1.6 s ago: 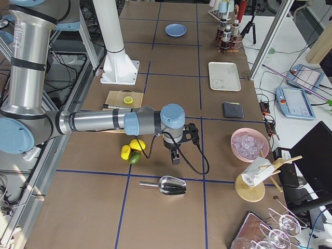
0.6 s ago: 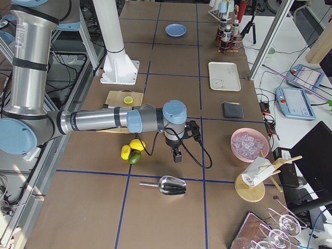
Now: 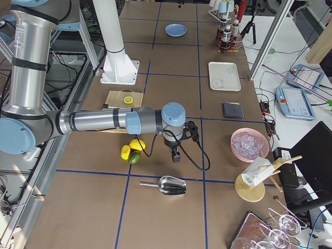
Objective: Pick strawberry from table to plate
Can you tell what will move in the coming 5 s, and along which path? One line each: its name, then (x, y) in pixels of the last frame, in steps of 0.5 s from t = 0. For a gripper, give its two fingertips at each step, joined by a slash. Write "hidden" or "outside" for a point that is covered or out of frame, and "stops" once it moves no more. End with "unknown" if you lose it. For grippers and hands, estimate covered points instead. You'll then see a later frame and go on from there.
blue plate: (175, 30) (175, 30) (175, 30) (175, 32) (176, 47) (176, 61) (174, 69) (173, 74) stops
robot's left gripper: (181, 9)/(178, 12) (181, 21)/(178, 24) (180, 26)/(177, 28) (178, 28)/(178, 29) (183, 32)/(183, 32) (177, 54)/(177, 54) (172, 68)/(172, 68) (172, 68)/(172, 69) (172, 68)/(172, 68) (173, 66)/(173, 68) (173, 65)/(173, 67)
robot's right gripper: (170, 142)/(174, 158) (168, 140)/(173, 156) (167, 139)/(172, 156) (167, 138)/(172, 154) (169, 129)/(173, 144) (169, 118)/(171, 132) (167, 116)/(169, 131) (167, 116)/(168, 131) (167, 116)/(169, 130) (165, 118)/(167, 132) (162, 125)/(164, 137)

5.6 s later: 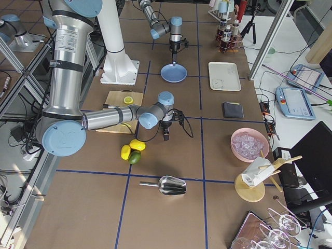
red strawberry: hidden hidden hidden (169, 98) (170, 76) (171, 70) (173, 71) stops
robot's left gripper: (173, 65)/(173, 67) (173, 64)/(173, 67) (173, 64)/(173, 66) (173, 58)/(173, 60) (179, 44)/(178, 46) (180, 41)/(180, 43) (180, 41)/(179, 43) (180, 41)/(179, 42) (183, 31)/(181, 33) (191, 11)/(187, 15) outside
robot's right gripper: (164, 128)/(165, 140) (165, 131)/(166, 140) (166, 127)/(166, 131) (168, 94)/(167, 98) (170, 70)/(169, 73) (173, 69)/(171, 72) (173, 73)/(172, 76) (175, 66)/(171, 75) (175, 78)/(172, 88) (183, 110)/(184, 123) (183, 141)/(186, 158)

